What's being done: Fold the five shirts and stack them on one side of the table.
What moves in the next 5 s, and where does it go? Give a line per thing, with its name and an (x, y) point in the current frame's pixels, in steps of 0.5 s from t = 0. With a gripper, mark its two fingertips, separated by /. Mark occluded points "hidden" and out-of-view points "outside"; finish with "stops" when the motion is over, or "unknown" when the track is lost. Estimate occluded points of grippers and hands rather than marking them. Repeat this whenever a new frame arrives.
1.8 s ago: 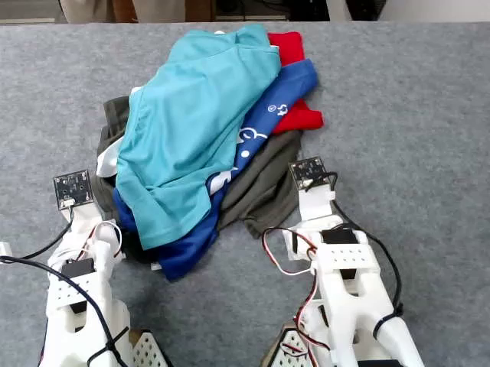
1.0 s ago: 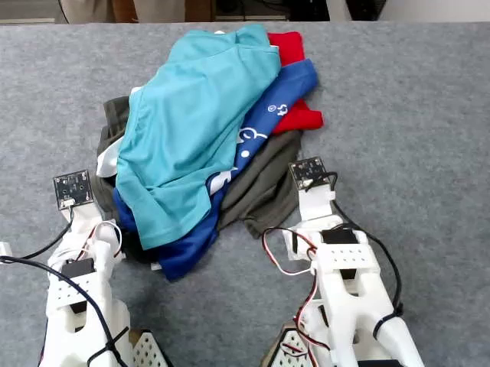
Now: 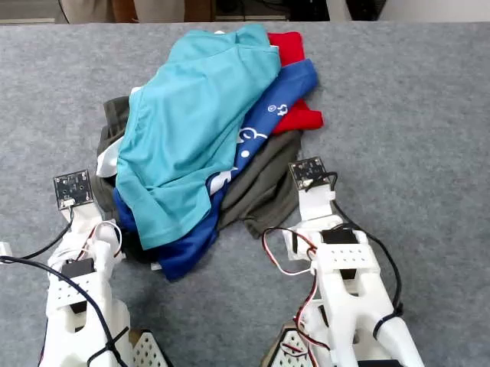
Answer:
teal shirt: (191, 128) (194, 125) (193, 128) (193, 127) (196, 127) (209, 128) (219, 138) stops
left gripper: (111, 233)/(116, 232) (115, 213)/(121, 212) (142, 153)/(152, 153) (166, 129)/(175, 130) (190, 106)/(198, 108) (219, 117)/(227, 120) (245, 185)/(265, 191) (103, 145)/(153, 141) (73, 185)/(118, 178) (74, 191)/(119, 184) (75, 194)/(121, 186)
right gripper: (308, 228)/(314, 227) (308, 228)/(314, 227) (308, 228)/(314, 227) (308, 228)/(314, 227) (315, 216)/(321, 216) (360, 168)/(367, 169) (403, 155)/(412, 156) (286, 134)/(299, 130) (252, 119)/(271, 112) (247, 111)/(267, 103) (213, 130)/(234, 116)

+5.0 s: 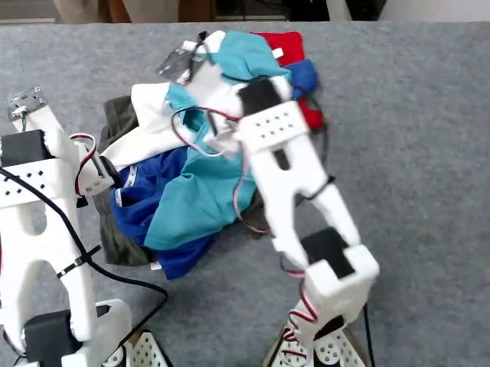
teal shirt: (219, 138) (219, 138) (213, 139) (341, 134) (352, 203) (339, 220) stops
blue printed shirt: (205, 170) (205, 170) (205, 170) (205, 170) (205, 170) (205, 170) (205, 169) (200, 164) (153, 140) (81, 142) (56, 161)
red shirt: (277, 86) (277, 86) (277, 86) (277, 86) (277, 86) (277, 86) (276, 88) (272, 90) (225, 93) (142, 105) (98, 115)
white printed shirt: (186, 102) (186, 102) (186, 102) (186, 102) (186, 102) (186, 102) (186, 102) (182, 102) (173, 72) (165, 51) (162, 50)
left gripper: (75, 194)/(121, 186) (75, 196)/(122, 187) (75, 196)/(122, 187) (93, 185)/(140, 180) (157, 157)/(207, 159) (198, 145)/(247, 155) (205, 140)/(225, 144) (196, 128)/(204, 129) (123, 99)/(131, 98) (39, 100)/(47, 96) (78, 114)/(106, 110)
right gripper: (213, 130)/(234, 116) (207, 126)/(217, 121) (217, 75)/(225, 70) (397, 60)/(404, 58) (383, 99)/(392, 98) (346, 172)/(353, 172) (345, 180)/(351, 180) stops

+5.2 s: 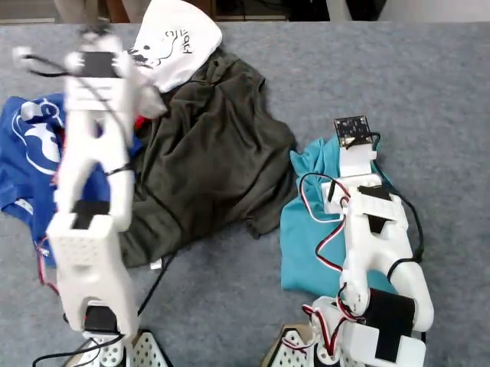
blue printed shirt: (57, 167) (57, 167) (53, 170) (49, 173) (46, 178) stops
red shirt: (92, 119) (92, 119) hidden hidden (65, 96) (66, 99) (68, 102) hidden (73, 103) hidden hidden
white printed shirt: (162, 50) (162, 50) (163, 51) (164, 52) (164, 54) (164, 54) (164, 54) (164, 54) (164, 57) (158, 66) (150, 76)
dark olive shirt: (198, 162) (198, 162) (151, 138) (103, 119) (60, 124) (60, 130) (64, 136) stops
left gripper: (122, 116)/(162, 113) (164, 142)/(188, 144) (96, 99)/(111, 98) (42, 65)/(49, 61) outside outside outside (107, 75)/(144, 61) (124, 99)/(154, 92) outside outside

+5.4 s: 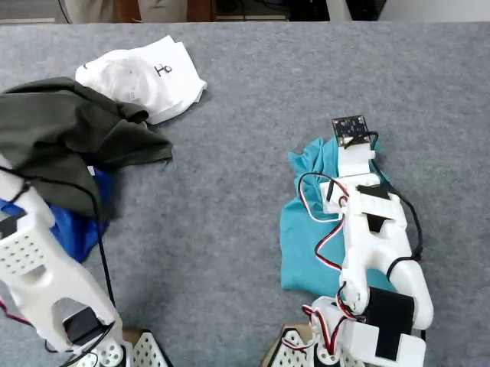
blue printed shirt: (46, 182) (46, 182) (43, 183) (30, 182) (6, 180) stops
red shirt: hidden hidden hidden hidden (67, 126) (45, 146) (27, 162) (27, 162) (27, 162) (27, 162) hidden
white printed shirt: (144, 84) (144, 84) (144, 84) (144, 85) (142, 86) (142, 86) (142, 87) (128, 77) (31, 43) (9, 88) (14, 122)
dark olive shirt: (67, 138) (67, 138) (69, 135) (62, 134) (40, 141) (49, 139) (57, 138) stops
left gripper: outside outside (49, 156)/(78, 150) (42, 176)/(61, 170) outside outside (101, 112)/(120, 106) (82, 80)/(90, 77) outside outside (2, 136)/(14, 124)

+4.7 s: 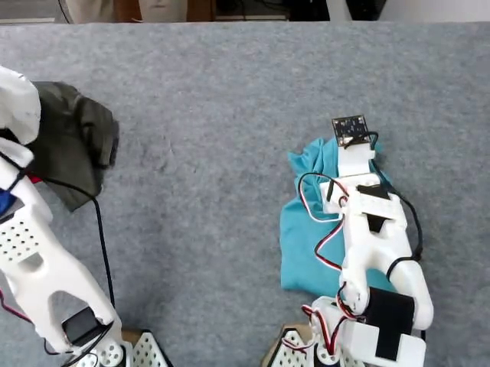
teal shirt: (339, 220) (339, 220) (339, 217) (300, 203) (159, 126) (220, 173) (262, 176) (277, 196) (283, 200) stops
blue printed shirt: (8, 182) (7, 184) (4, 195) hidden hidden hidden hidden hidden (4, 195) stops
white printed shirt: (9, 115) (16, 125) (19, 131) stops
left gripper: outside (2, 136)/(14, 124) outside outside outside outside outside (32, 96)/(69, 73) (94, 157)/(135, 150) (113, 179)/(155, 177) (111, 181)/(151, 178)
right gripper: (343, 182)/(349, 181) (338, 180)/(344, 179) (314, 168)/(320, 167) (222, 111)/(228, 106) (170, 61)/(178, 56) (299, 112)/(303, 108) (369, 182)/(373, 179) (372, 248)/(377, 244) (382, 242)/(397, 235) (364, 220)/(380, 213) (329, 192)/(341, 187)

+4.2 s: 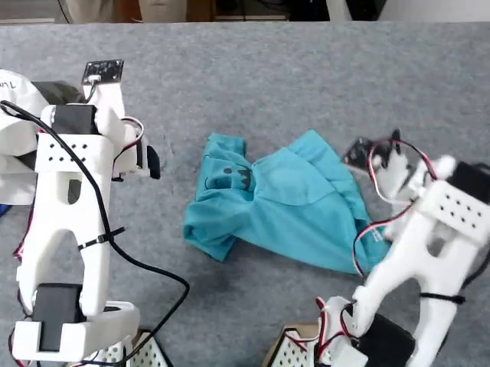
teal shirt: (286, 201) (286, 202) (286, 202) (286, 203) (286, 201) (290, 199) (296, 198) stops
left gripper: (115, 177)/(157, 176) (112, 180)/(153, 177) (110, 182)/(149, 179) (107, 184)/(145, 180) stops
right gripper: (384, 237)/(403, 229) (350, 209)/(364, 202) (315, 181)/(326, 176) (280, 153)/(287, 150) (292, 145)/(298, 142) (331, 143)/(337, 140) (373, 154)/(383, 151) (368, 150)/(387, 145) (323, 134)/(342, 128) (318, 128)/(338, 122) (323, 137)/(341, 132)

